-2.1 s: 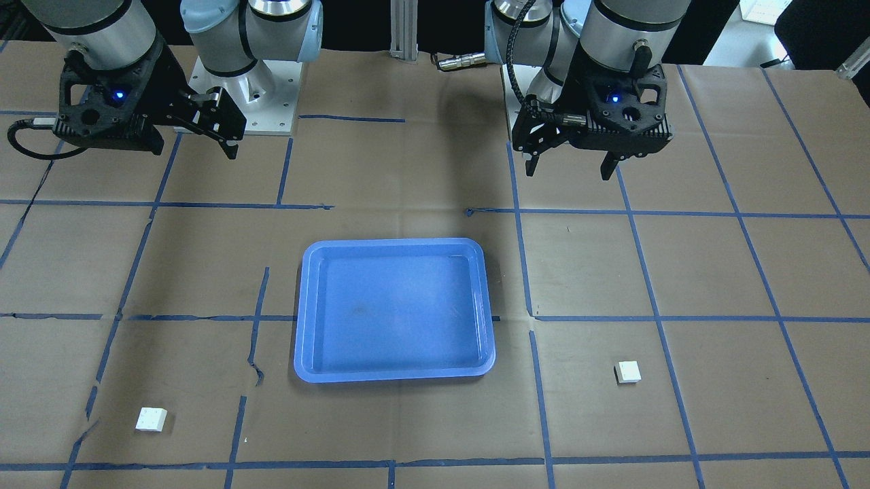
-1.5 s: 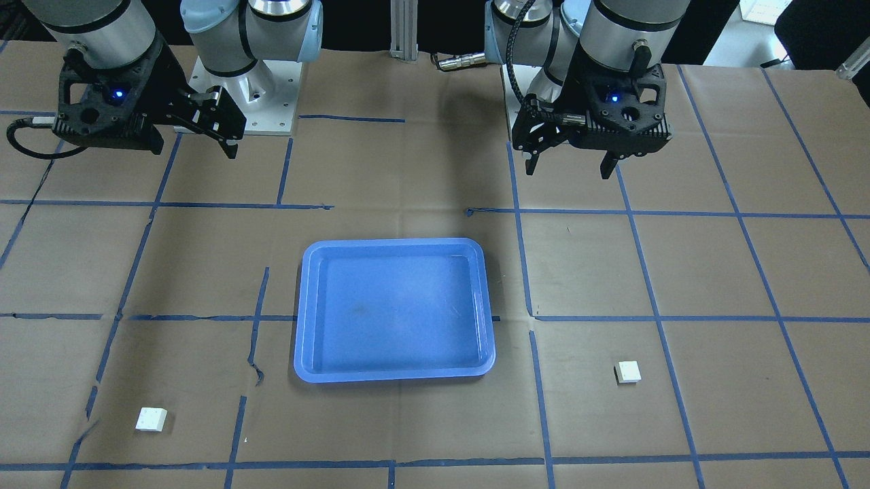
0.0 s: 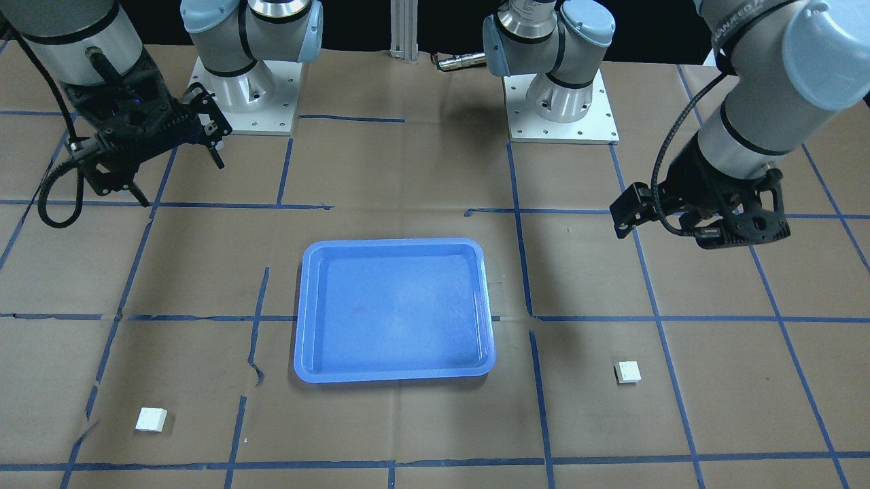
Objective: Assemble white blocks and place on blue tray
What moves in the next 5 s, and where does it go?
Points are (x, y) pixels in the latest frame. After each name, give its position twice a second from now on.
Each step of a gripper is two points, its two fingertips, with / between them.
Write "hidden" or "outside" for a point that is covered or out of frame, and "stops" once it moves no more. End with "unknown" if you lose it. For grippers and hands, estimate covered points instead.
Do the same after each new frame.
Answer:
white block: (151, 420) (151, 420) (151, 420) (151, 420) (151, 420) (151, 420) (151, 420) (151, 419) (152, 419) (146, 416) (128, 411)
white block: (627, 372) (627, 372) (627, 372) (627, 372) (627, 372) (627, 372) (615, 369) (535, 345) (456, 321) (407, 306) (405, 305)
robot's left gripper: (674, 213)/(614, 218) (675, 295)/(620, 301) (667, 335)/(616, 338) (660, 361)/(610, 361) (649, 371)/(602, 370) (642, 378)/(612, 377) (634, 377)/(615, 375) (564, 374)/(546, 363) (454, 335)/(447, 317) (398, 305)/(399, 287) (399, 301)/(400, 284)
robot's right gripper: (218, 166)/(149, 199) (151, 200)/(102, 255) (69, 261)/(39, 328) (50, 329)/(22, 401) (86, 348)/(62, 416) (115, 376)/(92, 439) (142, 385)/(121, 444) (154, 389)/(135, 445) (157, 396)/(142, 441) (155, 410)/(148, 431) (139, 414)/(131, 437)

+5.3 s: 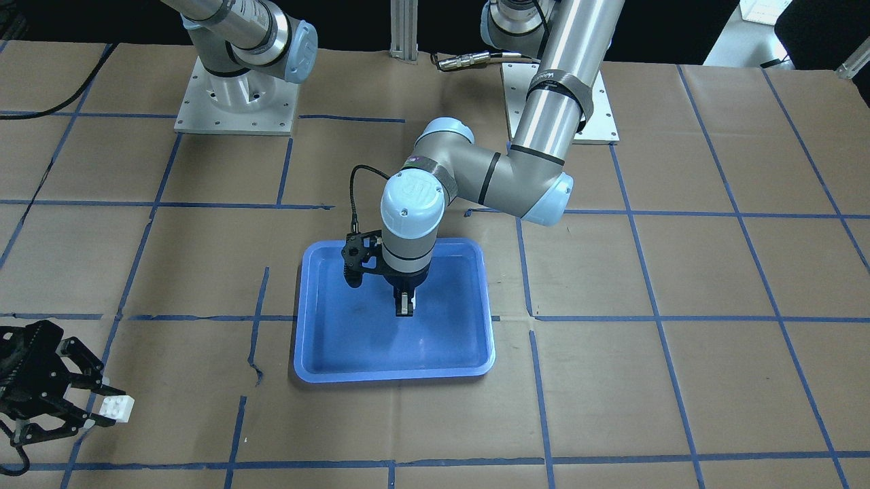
white block: (117, 407) (137, 362) (175, 325) (262, 314) (320, 305) (355, 299) (377, 295) (385, 293) stops
robot's left gripper: (400, 308)/(400, 291) (402, 314)/(401, 281) (437, 284)/(427, 236) (513, 204)/(488, 154) (582, 163)/(532, 123) (615, 156)/(547, 142) (636, 156)/(568, 158) (625, 160)/(559, 161) (638, 161)/(572, 163) stops
robot's right gripper: (122, 401)/(113, 424) (133, 349)/(125, 372) (173, 310)/(167, 331) (255, 302)/(253, 322) (343, 297)/(341, 316) (372, 290)/(372, 307) (377, 290)/(377, 306) (386, 288)/(386, 304) (392, 285)/(393, 301) stops

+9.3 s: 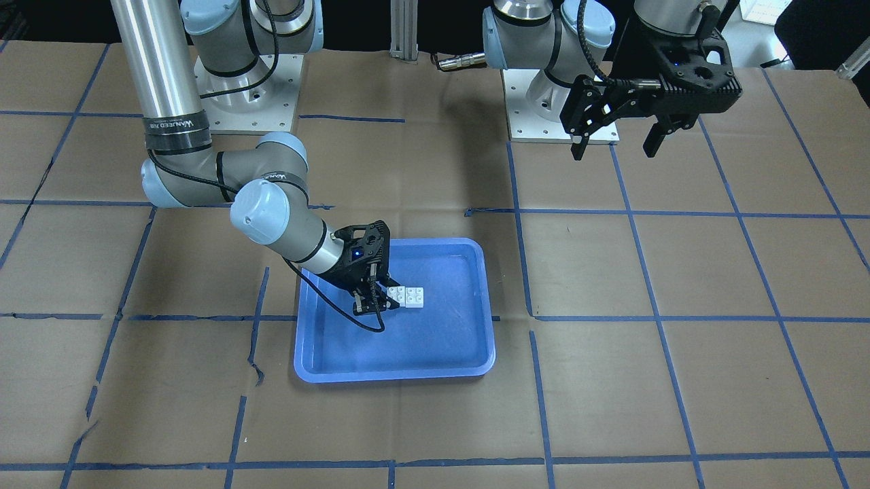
robot's right gripper: (397, 289)/(397, 305) (397, 287)/(397, 307) (397, 285)/(396, 308) (396, 281)/(394, 313) (383, 267)/(375, 312) (364, 251)/(335, 296) (333, 256)/(280, 288) (290, 243)/(222, 257) (247, 210)/(172, 214) (218, 180)/(141, 178) (223, 170)/(151, 165)

